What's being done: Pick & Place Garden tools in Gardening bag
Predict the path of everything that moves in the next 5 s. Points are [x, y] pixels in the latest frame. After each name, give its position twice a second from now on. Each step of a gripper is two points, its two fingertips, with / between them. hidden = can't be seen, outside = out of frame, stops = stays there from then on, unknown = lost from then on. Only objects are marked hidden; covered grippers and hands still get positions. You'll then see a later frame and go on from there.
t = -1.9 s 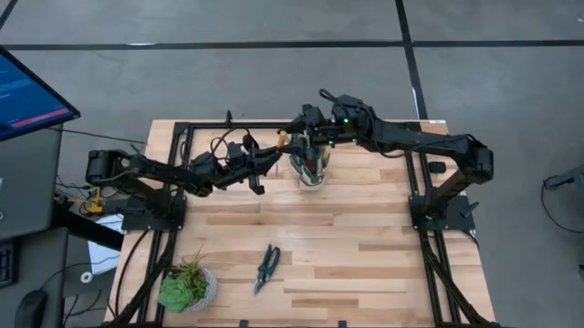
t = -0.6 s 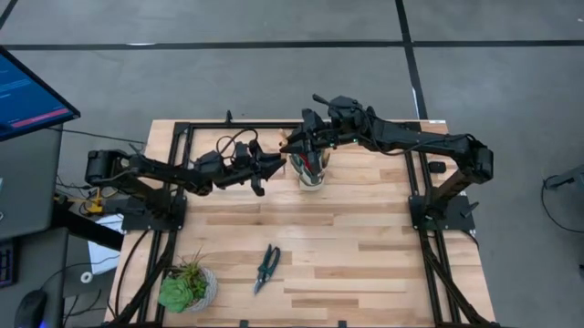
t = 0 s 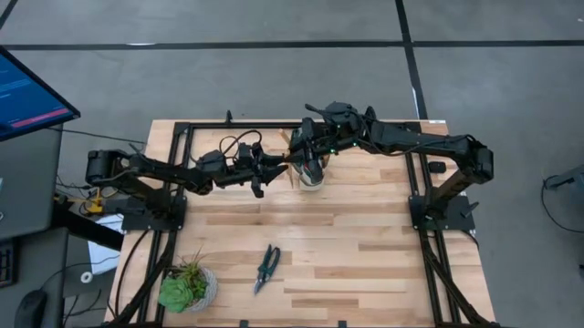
small wooden-handled garden tool: [288, 172] [289, 176] [289, 178] [288, 171] [284, 152] [292, 151] [290, 149] [291, 151] [293, 154] [295, 158] [295, 160]
robot's left gripper: [287, 159]/[288, 164] [289, 167]/[289, 172] [289, 171]/[289, 171] [289, 166]/[289, 166] [281, 142]/[281, 142] [294, 141]/[294, 141] [288, 137]/[288, 138] [289, 144]/[289, 144] [291, 145]/[291, 145] [295, 153]/[295, 153] [295, 158]/[297, 161]
robot's right gripper: [283, 159]/[283, 156] [279, 168]/[279, 165] [281, 170]/[280, 167] [290, 162]/[289, 146] [334, 133]/[336, 116] [350, 125]/[355, 108] [350, 130]/[355, 113] stops

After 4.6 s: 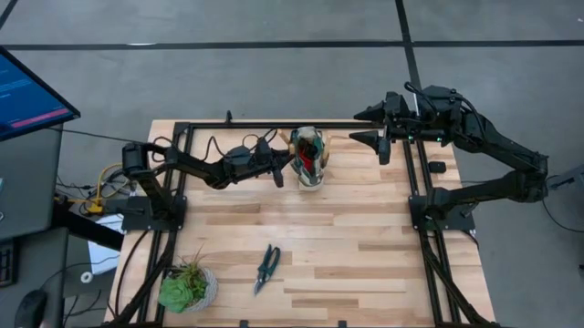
green pruning shears: [266, 268] [266, 268] [266, 268] [266, 268] [266, 268] [266, 268] [266, 268] [267, 269] [268, 263] [275, 232] [292, 175]
robot's left gripper: [295, 154]/[296, 155] [296, 159]/[298, 164] [290, 153]/[294, 163] [270, 186]/[273, 197] [265, 229]/[271, 237] [266, 246]/[272, 252] [266, 246]/[272, 252] [266, 252]/[272, 258] [267, 258]/[267, 259] [282, 213]/[282, 213] [290, 171]/[290, 171]
robot's right gripper: [350, 134]/[354, 117] [350, 134]/[354, 117] [350, 135]/[354, 118] [351, 144]/[354, 127] [356, 155]/[360, 140] [357, 168]/[359, 152] [357, 171]/[359, 154] [360, 173]/[362, 157] [361, 174]/[363, 157] [370, 168]/[371, 150] [365, 183]/[367, 166]

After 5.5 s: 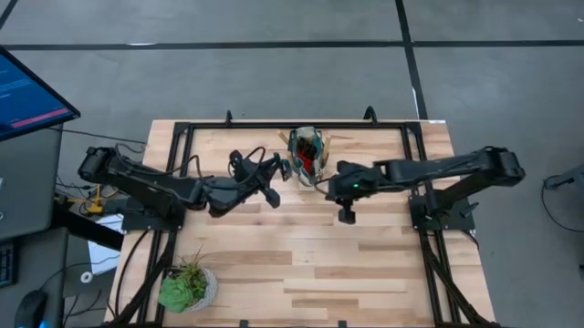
green pruning shears: [285, 169] [282, 173] [282, 173] [283, 173] [283, 173] [286, 173] [299, 168] [303, 163] stops
robot's left gripper: [280, 160]/[280, 160] [277, 165]/[277, 165] [277, 165]/[277, 165] [277, 165]/[277, 165] [277, 163]/[277, 164] [279, 164]/[279, 164] [300, 164]/[300, 164] [301, 158]/[301, 159] [304, 164]/[304, 164] stops
robot's right gripper: [326, 199]/[326, 198] [314, 183]/[314, 183] [315, 178]/[315, 178] [312, 187]/[312, 187] [312, 179]/[312, 179] [314, 169]/[314, 169] stops

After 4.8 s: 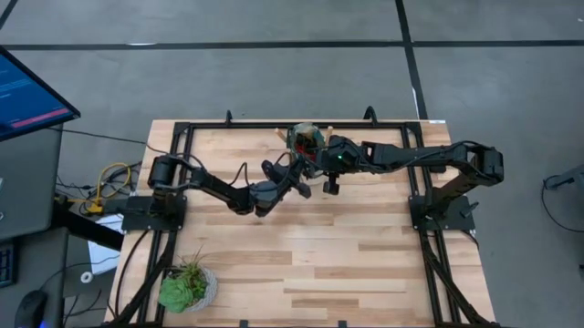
green and beige gardening bag: [308, 153] [308, 153] [308, 153] [308, 154] [308, 154] [307, 153] [308, 150] [311, 151] [313, 154] [313, 159] [311, 165]
robot's left gripper: [303, 160]/[303, 160] [304, 160]/[307, 162] [305, 159]/[313, 165] [304, 161]/[313, 168] [305, 166]/[313, 173] [305, 167]/[313, 174] [305, 170]/[312, 179] [292, 160]/[298, 170] [290, 165]/[295, 174] [290, 175]/[295, 184] [291, 181]/[295, 190]
robot's right gripper: [316, 167]/[316, 167] [316, 167]/[316, 167] [318, 163]/[318, 160] [325, 161]/[327, 151] [318, 179]/[319, 169] [309, 177]/[312, 166] [311, 172]/[312, 169] [308, 178]/[308, 175] [312, 181]/[312, 178] [309, 188]/[308, 185] [309, 190]/[308, 187]

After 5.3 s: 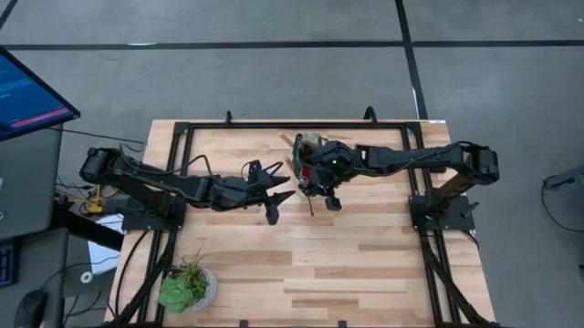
small wooden-handled garden tool: [293, 170] [292, 168] [290, 166] [289, 163] [291, 150] [288, 153] [286, 153] [287, 146] [289, 139] [297, 128] [303, 123]
green and beige gardening bag: [311, 164] [311, 163] [310, 163] [309, 162] [311, 150] [308, 154] [307, 153] [309, 147] [310, 142] [317, 136] [322, 133]
robot's left gripper: [290, 181]/[294, 190] [290, 182]/[294, 190] [289, 182]/[293, 191] [289, 182]/[293, 191] [289, 182]/[293, 191] [288, 183]/[292, 192] [287, 184]/[291, 193] [287, 184]/[291, 193] [287, 184]/[291, 193] [285, 182]/[290, 191] [264, 161]/[267, 170]
robot's right gripper: [305, 193]/[305, 191] [306, 179]/[306, 176] [302, 177]/[301, 175] [301, 180]/[301, 178] [302, 176]/[302, 173] [298, 178]/[298, 176] [299, 168]/[299, 165] [298, 163]/[298, 161] [304, 166]/[304, 164] [306, 164]/[306, 158] [303, 159]/[303, 149]

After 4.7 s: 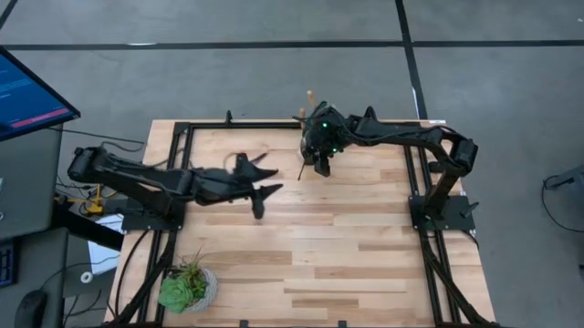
robot's left gripper: [279, 175]/[283, 184] [256, 157]/[260, 166] [227, 144]/[229, 149] [224, 157]/[224, 157] [210, 164]/[210, 164] [226, 179]/[226, 179] [227, 200]/[227, 200] stops
robot's right gripper: [305, 164]/[305, 156] [302, 154]/[303, 142] [342, 132]/[343, 121] [377, 154]/[377, 150] [391, 159]/[391, 156] [377, 160]/[377, 158] [370, 181]/[369, 180] [369, 177]/[369, 175] stops

